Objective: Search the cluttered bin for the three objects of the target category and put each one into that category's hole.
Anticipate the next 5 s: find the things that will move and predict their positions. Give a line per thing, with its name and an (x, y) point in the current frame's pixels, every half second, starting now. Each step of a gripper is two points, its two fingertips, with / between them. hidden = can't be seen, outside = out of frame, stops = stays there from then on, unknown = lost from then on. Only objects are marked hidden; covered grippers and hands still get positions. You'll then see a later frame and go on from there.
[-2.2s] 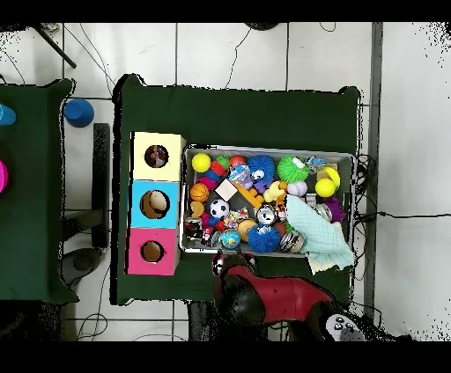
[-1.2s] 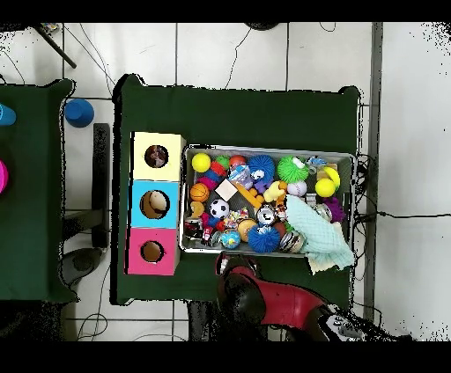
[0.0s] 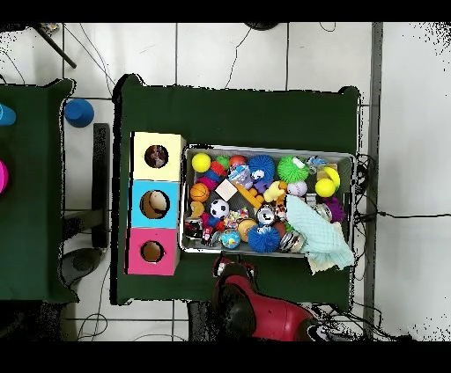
gripper: (227, 253)/(240, 256) (227, 257)/(239, 260) (223, 262)/(236, 266) (225, 257)/(238, 260) (229, 244)/(242, 247) (227, 234)/(240, 237) (223, 240)/(236, 243) (222, 237)/(235, 240) (224, 235)/(236, 238) (227, 231)/(240, 235) (230, 227)/(242, 230)

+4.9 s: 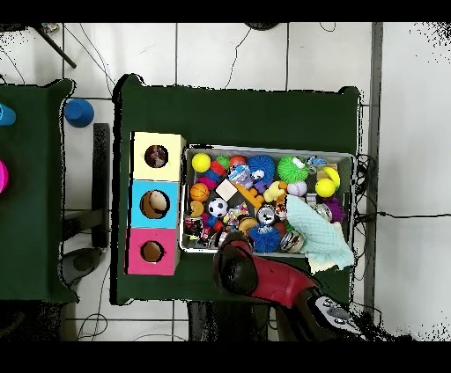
gripper: (229, 228)/(241, 232) (230, 225)/(243, 228) (231, 221)/(244, 225) (227, 220)/(240, 223) (226, 219)/(238, 223) (232, 217)/(244, 222) (240, 214)/(251, 219) (240, 210)/(251, 215) (238, 209)/(250, 214) (240, 209)/(240, 209) (240, 210)/(240, 210)

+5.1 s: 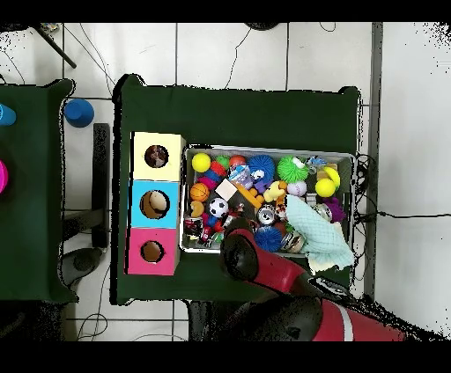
colorful candy packet: (235, 213) (225, 222) (216, 236) (210, 246) (205, 248) (204, 244) (206, 233) (210, 219) (208, 208) (203, 202) (195, 198)
gripper: (239, 211)/(239, 211) (229, 219)/(229, 219) (225, 233)/(225, 233) (223, 246)/(223, 246) (215, 253)/(215, 253) (210, 258)/(210, 258) (215, 239)/(215, 239) (218, 223)/(218, 223) (211, 211)/(211, 211) (203, 206)/(203, 206) (197, 202)/(197, 202)

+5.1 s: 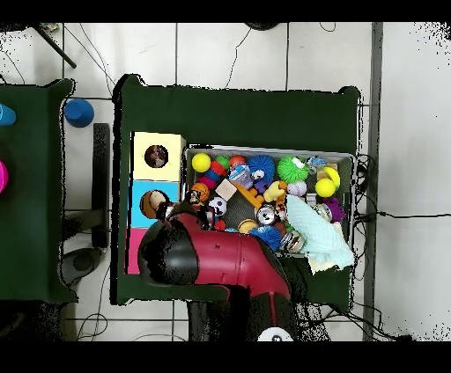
colorful candy packet: (193, 197) (179, 196) (173, 190) (168, 176) (154, 160) (134, 160) (141, 158) (156, 156) (157, 154) stops
gripper: (195, 202)/(195, 202) (181, 200)/(181, 200) (177, 191)/(177, 191) (174, 177)/(174, 177) (158, 161)/(158, 161) (137, 160)/(137, 160) (146, 158)/(146, 158) (159, 154)/(159, 154) (162, 152)/(162, 152) stops

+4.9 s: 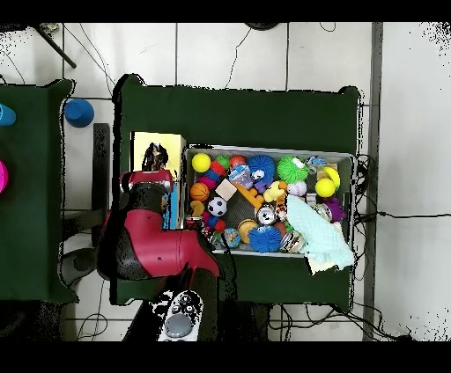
colorful candy packet: (154, 153) (153, 149) (158, 149) (166, 150) (167, 153) (164, 157) stops
gripper: (159, 151)/(159, 151) (157, 146)/(157, 146) (165, 146)/(165, 146) (171, 147)/(171, 147) (172, 151)/(172, 151) (171, 156)/(171, 156) (166, 157)/(166, 157) stops

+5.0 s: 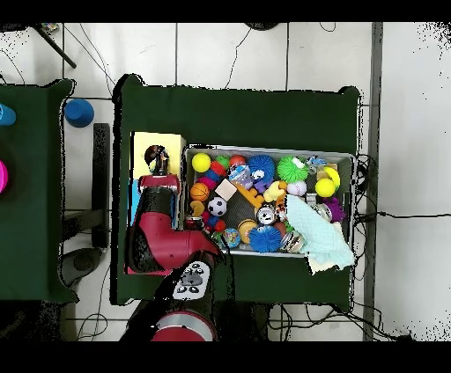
colorful candy packet: (161, 157) (157, 156) (156, 155) (157, 154) (158, 154) (155, 152) (152, 150) (153, 150) (154, 153) (145, 157) (140, 163)
gripper: (165, 156)/(165, 156) (161, 154)/(161, 154) (160, 153)/(160, 153) (155, 151)/(169, 150) (156, 150)/(170, 150) (151, 147)/(166, 147) (145, 142)/(160, 142) (148, 142)/(164, 142) (152, 156)/(167, 157) (146, 163)/(161, 163) (141, 169)/(155, 168)

